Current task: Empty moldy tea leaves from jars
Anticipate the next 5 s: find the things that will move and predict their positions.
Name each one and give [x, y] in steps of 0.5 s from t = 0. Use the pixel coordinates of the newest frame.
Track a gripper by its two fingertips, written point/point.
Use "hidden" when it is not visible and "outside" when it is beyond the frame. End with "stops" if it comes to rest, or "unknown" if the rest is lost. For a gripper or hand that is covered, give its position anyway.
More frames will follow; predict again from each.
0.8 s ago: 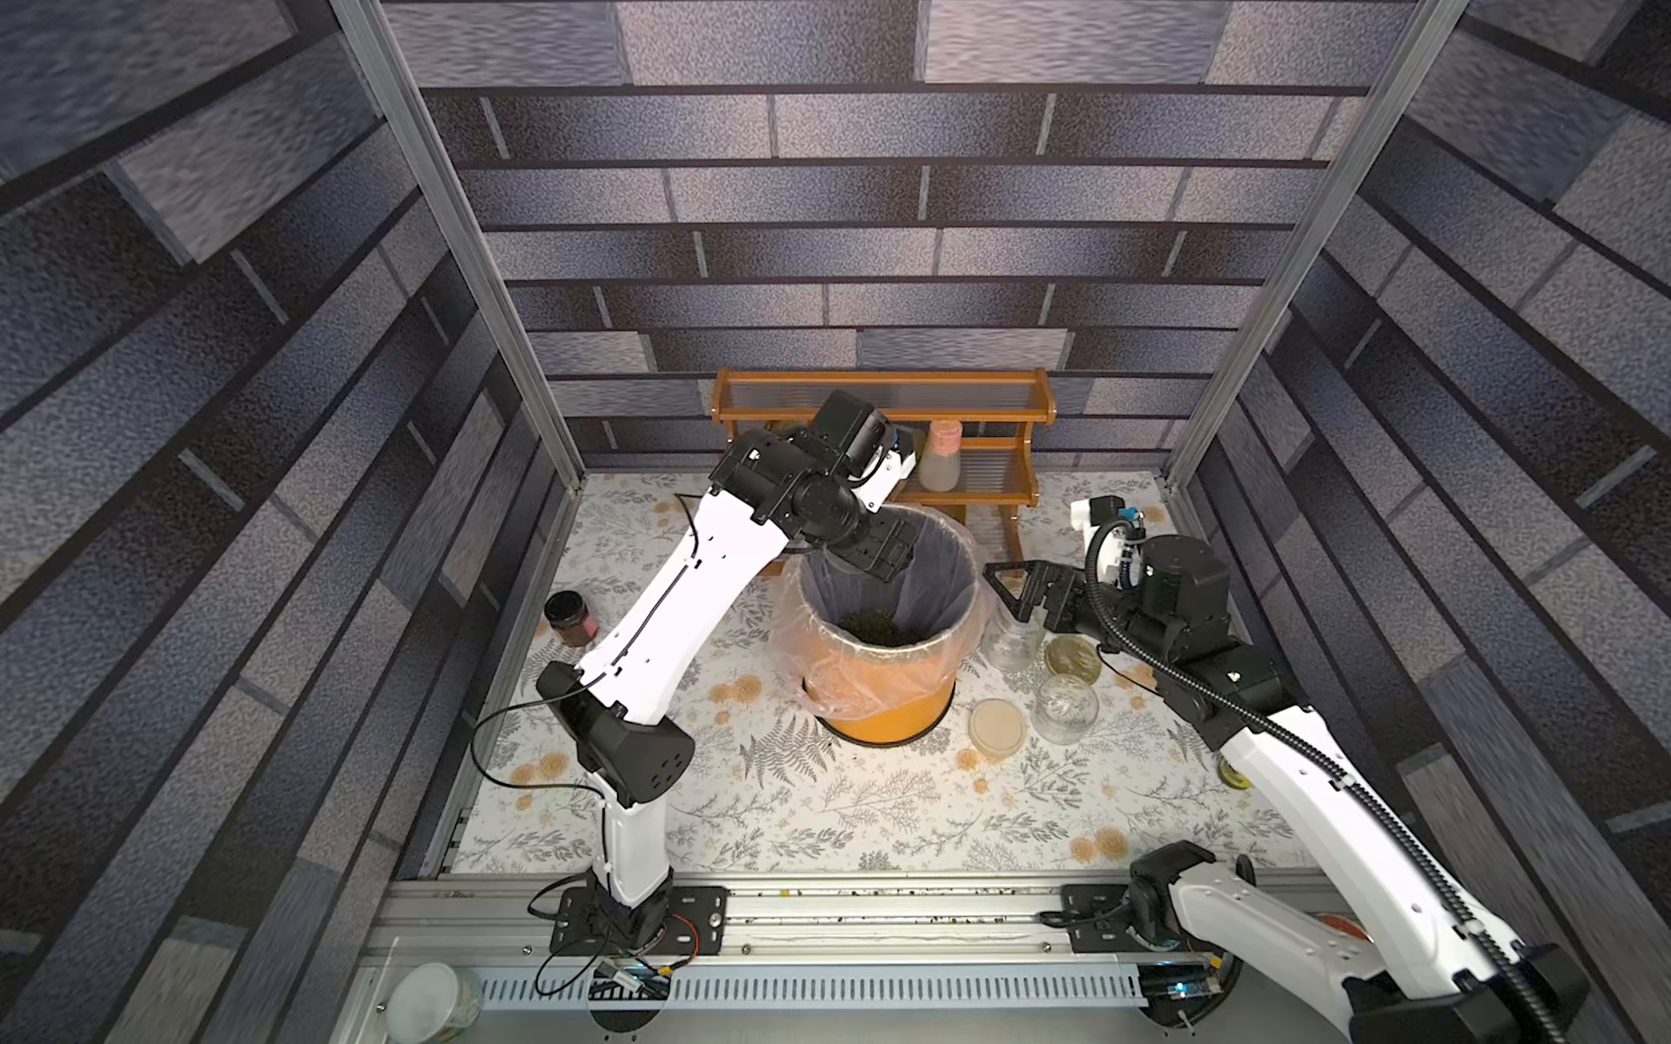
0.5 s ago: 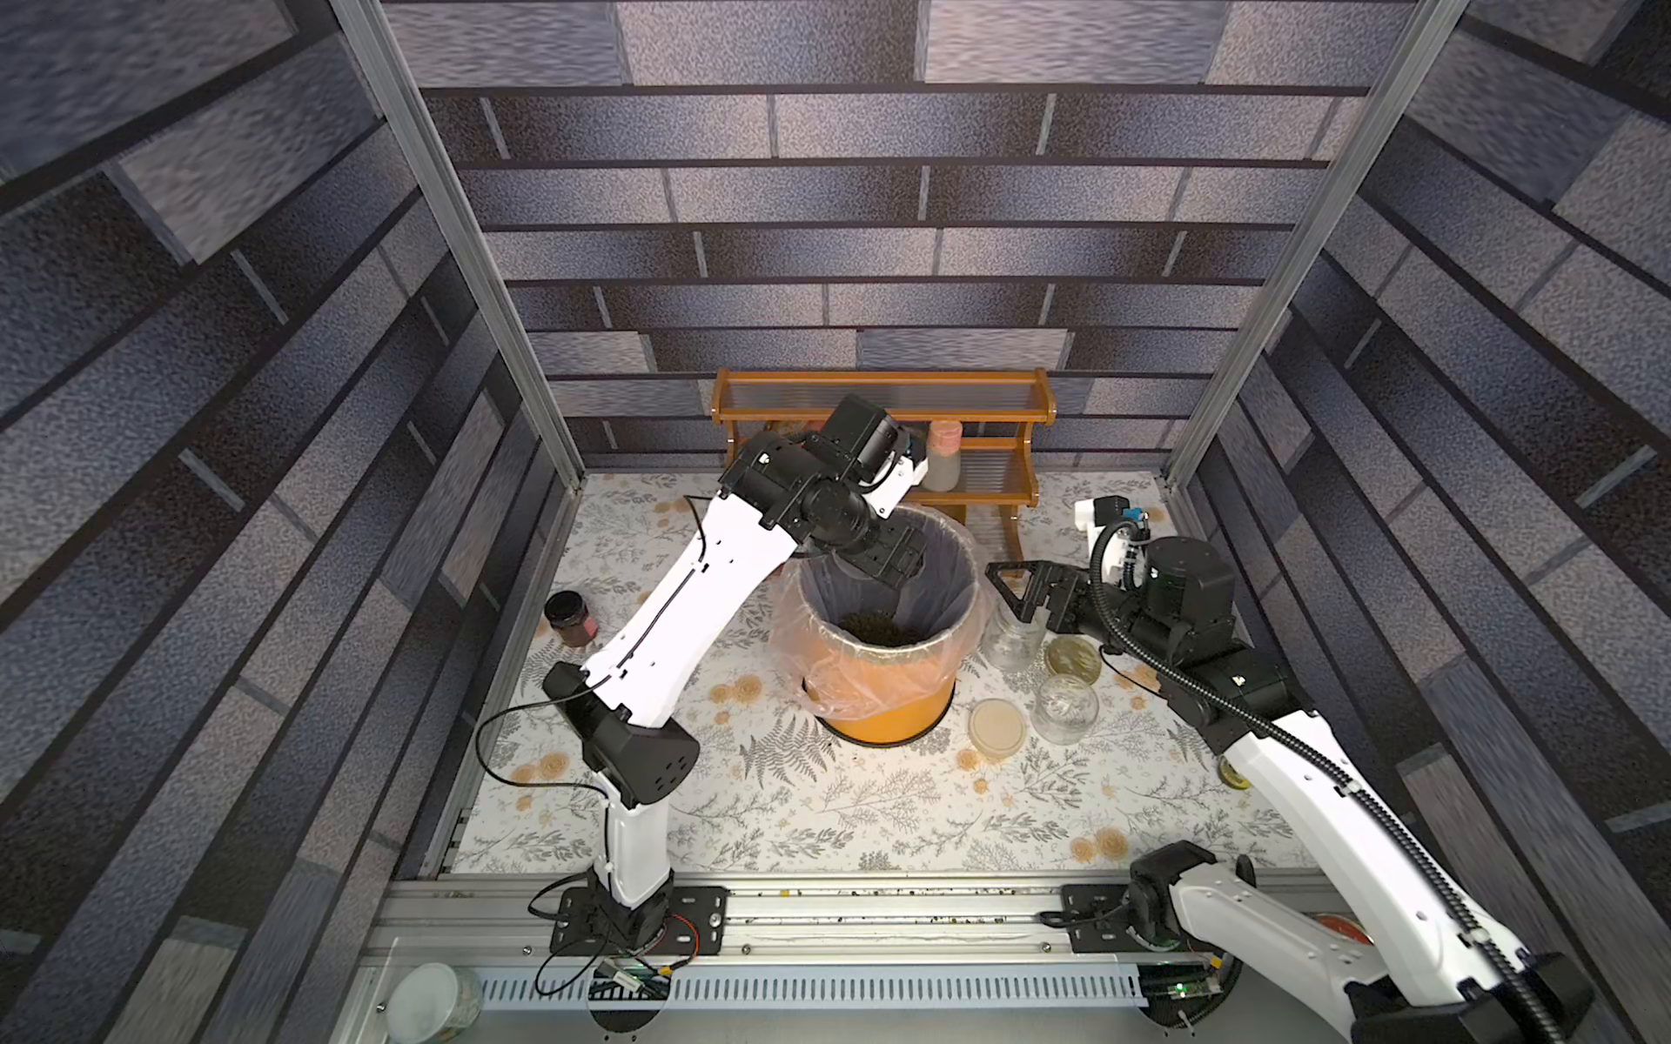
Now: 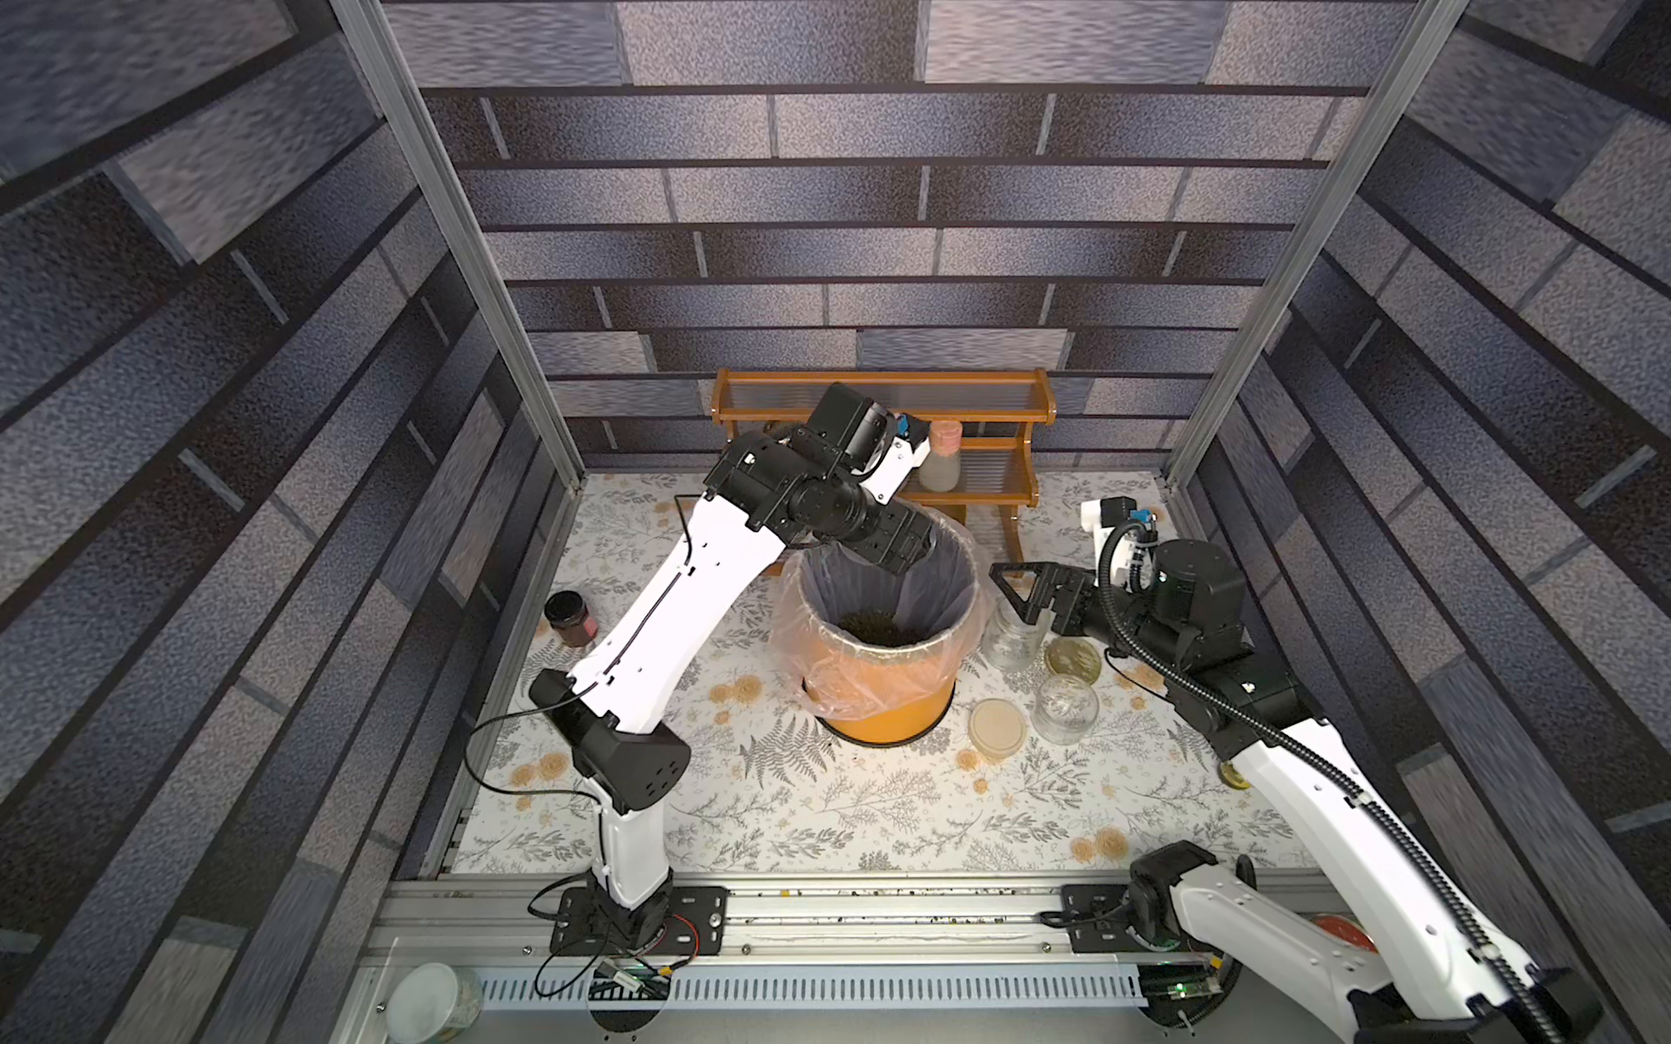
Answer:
clear glass jar: hidden [882, 496] [913, 461] [940, 452] [954, 455] [966, 459] [971, 462] [974, 472] [1002, 501] [1012, 598] [1009, 678]
left gripper: [901, 572]/[930, 530] [911, 517]/[880, 496] [948, 480]/[913, 457] [974, 479]/[940, 451] [987, 484]/[952, 456] [997, 488]/[961, 462] [1004, 490]/[965, 464] [991, 496]/[942, 472] [913, 506]/[857, 480] [829, 505]/[779, 477] [774, 537]/[751, 502]
right gripper: [990, 569]/[1023, 621] [995, 535]/[1034, 587] [999, 492]/[1023, 539] [992, 458]/[1013, 507] [986, 438]/[1007, 491] [982, 420]/[1003, 478] [982, 418]/[1000, 475] [979, 431]/[1002, 481] [1004, 465]/[1022, 504] [1001, 572]/[1023, 612] [986, 663]/[1017, 709]

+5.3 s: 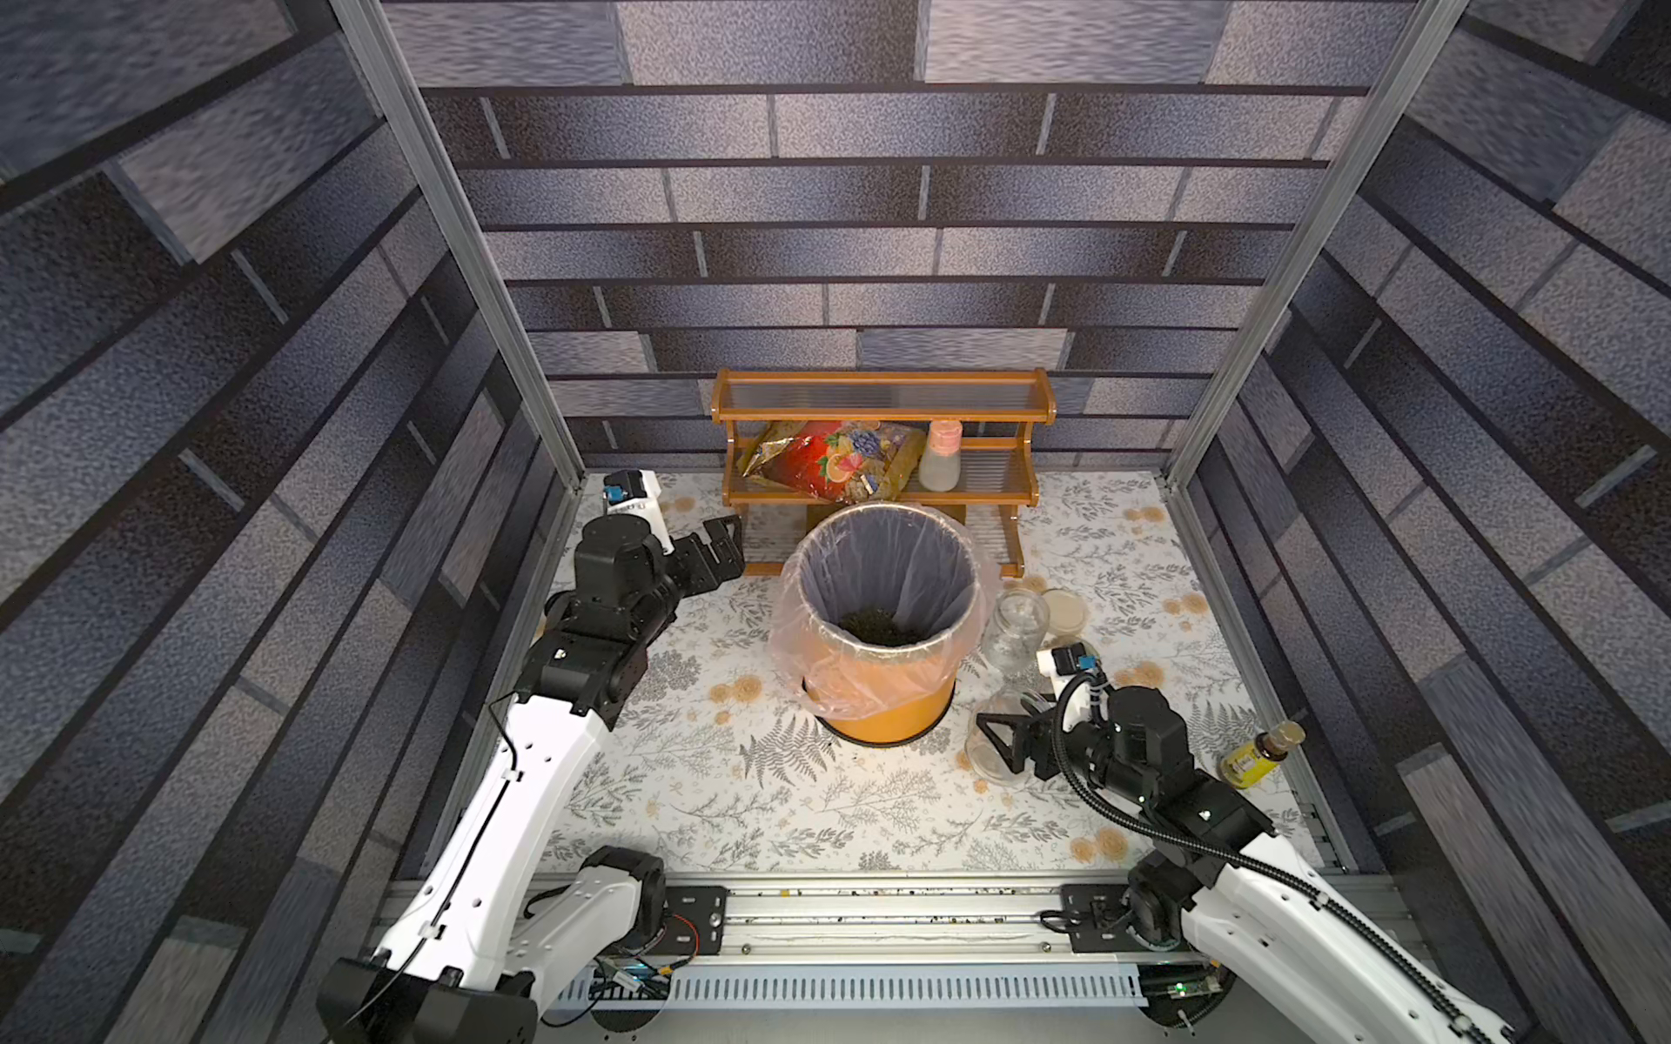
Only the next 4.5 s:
clear glass jar: [1008, 726] [976, 742] [957, 746] stops
left gripper: [741, 556]/[734, 517] [741, 562]/[734, 521] [740, 564]/[732, 522] [739, 564]/[731, 522] [739, 564]/[731, 522] [737, 562]/[729, 520] [732, 563]/[724, 521] [721, 576]/[713, 536] [709, 596]/[701, 559] [707, 641]/[703, 605]
right gripper: [977, 718]/[1013, 767] [947, 736]/[987, 782] [927, 745]/[969, 785] [919, 743]/[959, 780] [920, 737]/[957, 781] [936, 713]/[972, 767] [994, 635]/[1010, 693] [1038, 602]/[1038, 655] [1059, 618]/[1055, 663] [1063, 618]/[1056, 658]

